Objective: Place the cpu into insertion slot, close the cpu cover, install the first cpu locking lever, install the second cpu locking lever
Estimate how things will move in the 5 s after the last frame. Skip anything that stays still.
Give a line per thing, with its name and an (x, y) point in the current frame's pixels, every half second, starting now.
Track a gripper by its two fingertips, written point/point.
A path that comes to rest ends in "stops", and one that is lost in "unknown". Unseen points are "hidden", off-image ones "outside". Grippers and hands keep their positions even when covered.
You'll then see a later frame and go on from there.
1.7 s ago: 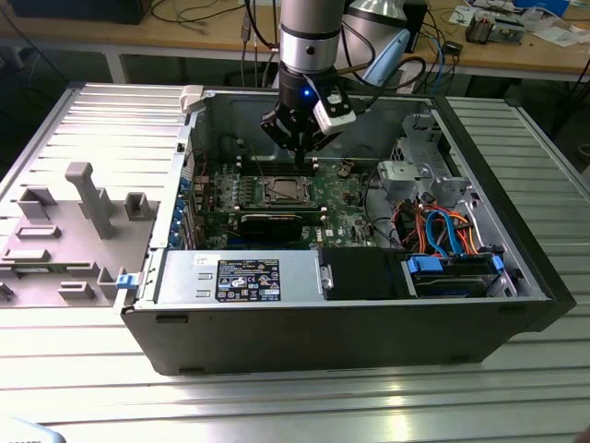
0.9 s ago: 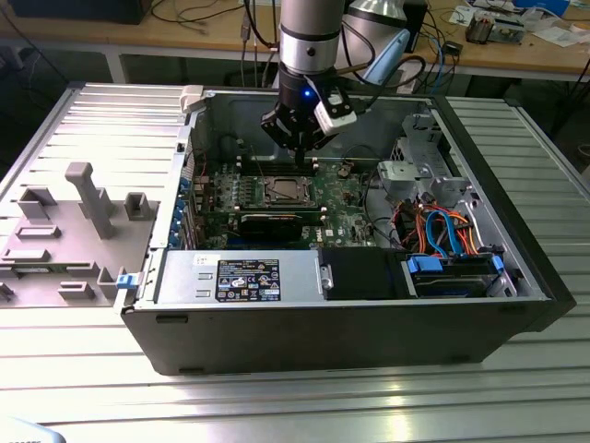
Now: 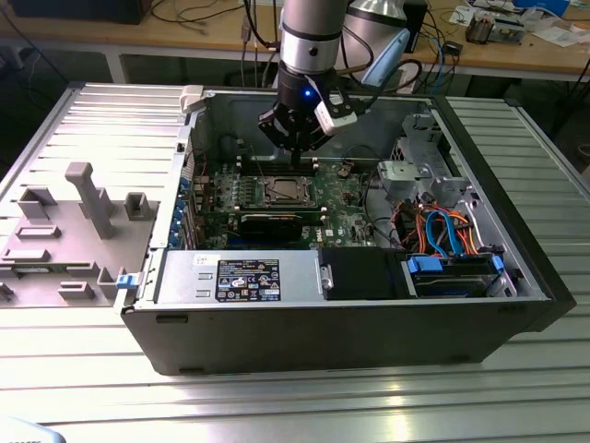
gripper: (294, 167)/(294, 167) (294, 167)/(294, 167) (291, 167)/(291, 167) (280, 167)/(279, 167) (278, 167)/(278, 167) (277, 167)/(277, 167) (276, 167)/(275, 167) (275, 167)/(274, 167) stops

